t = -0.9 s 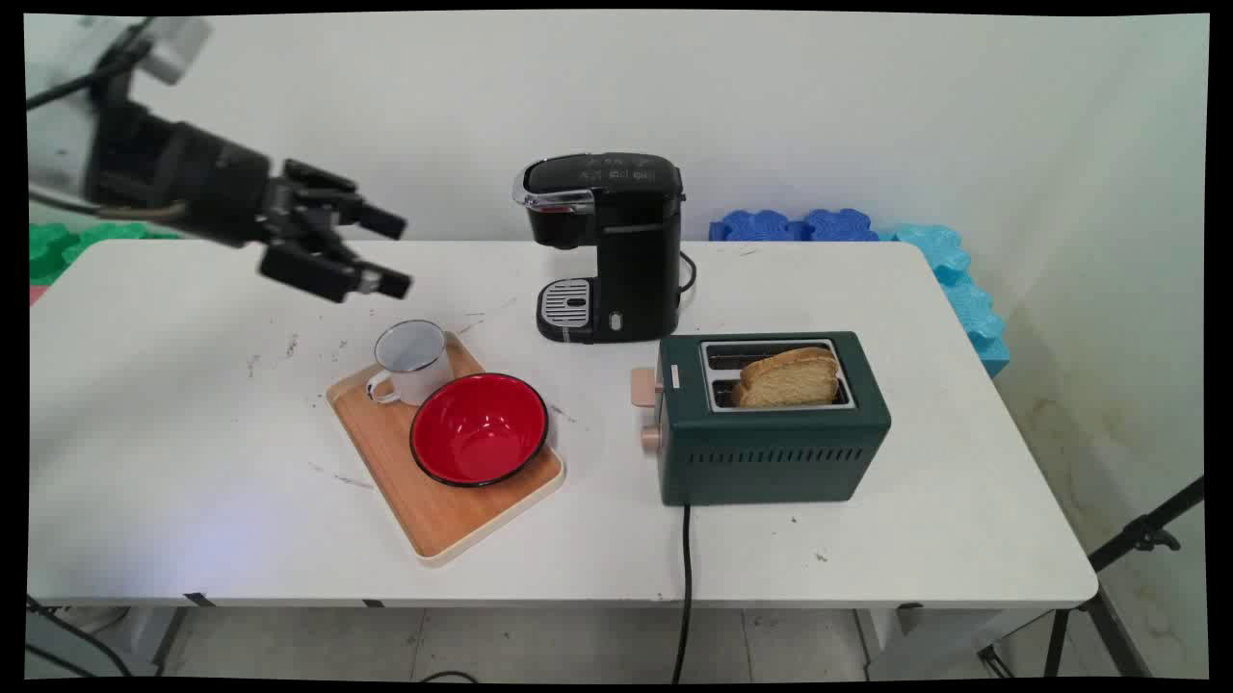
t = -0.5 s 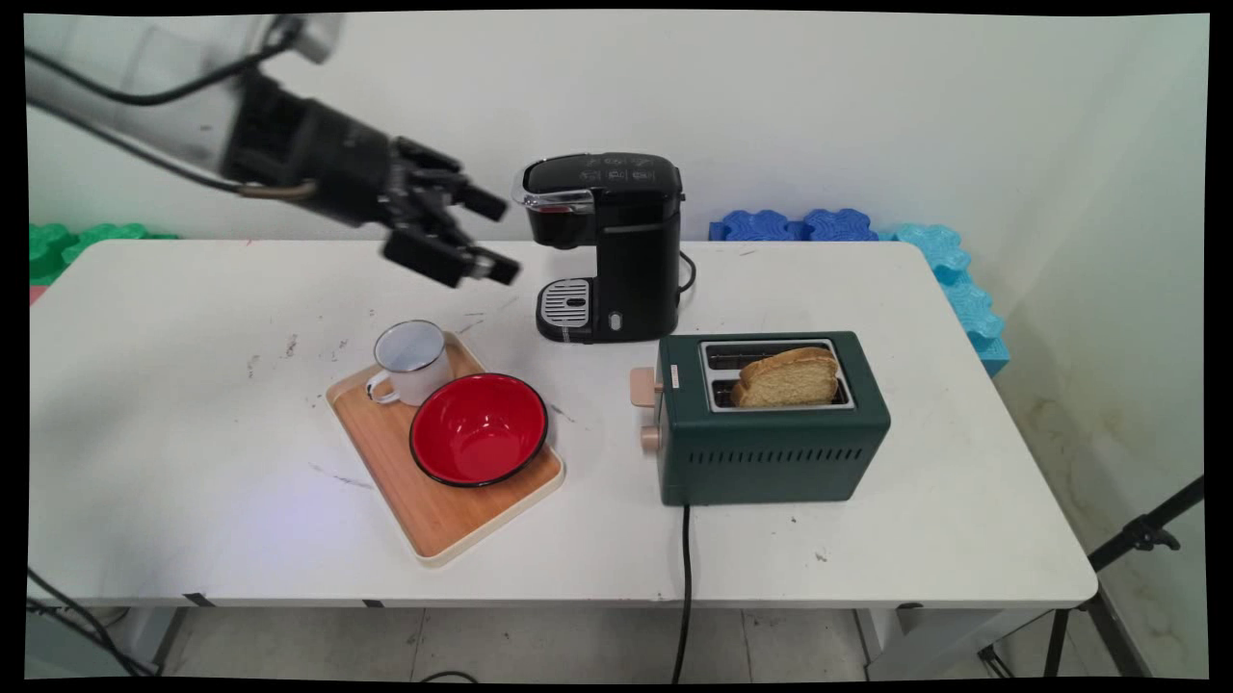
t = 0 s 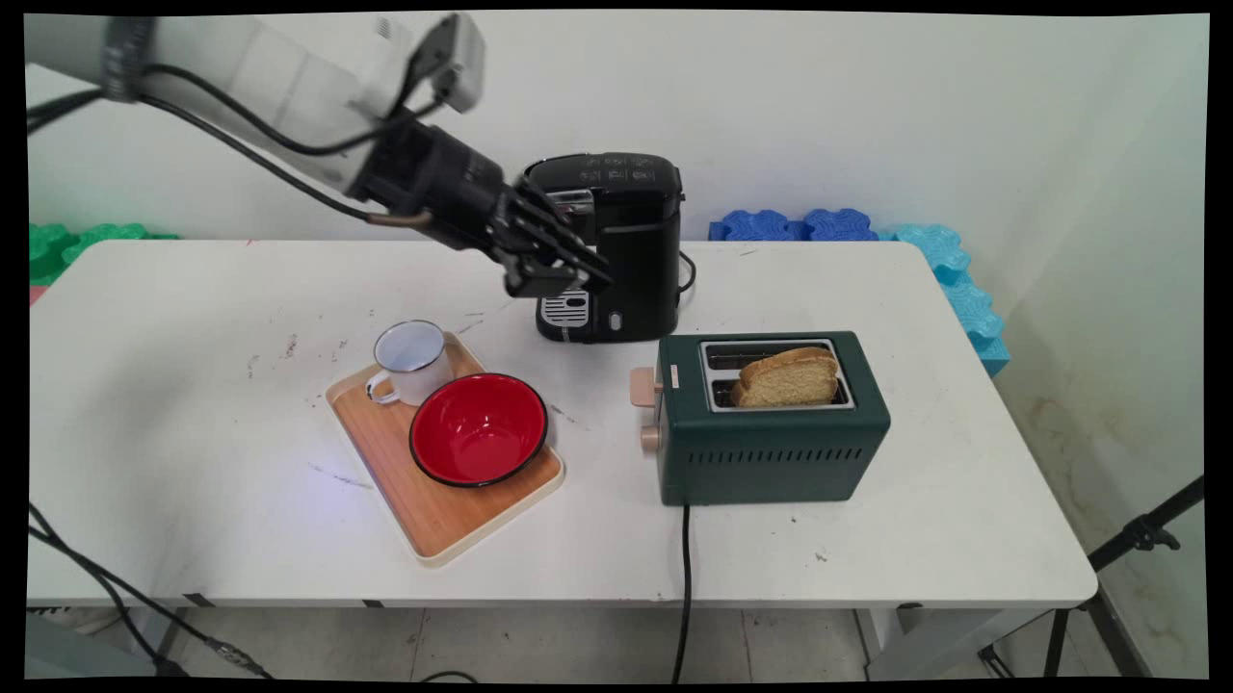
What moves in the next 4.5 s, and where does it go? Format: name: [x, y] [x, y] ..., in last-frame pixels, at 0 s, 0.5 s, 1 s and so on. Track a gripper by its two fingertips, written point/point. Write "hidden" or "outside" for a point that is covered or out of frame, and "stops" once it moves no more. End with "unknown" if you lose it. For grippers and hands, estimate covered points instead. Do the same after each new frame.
pink toaster lever: [644, 387] [644, 387] [644, 387] [644, 390] [644, 394] [644, 399] [644, 405] [644, 412] stops
black robot gripper: [607, 266]/[609, 281] [636, 305]/[632, 314] [641, 344]/[634, 353] [645, 362]/[638, 371] [650, 372]/[643, 381] [655, 382]/[647, 391] [655, 388]/[647, 398] [654, 394]/[646, 404] stops

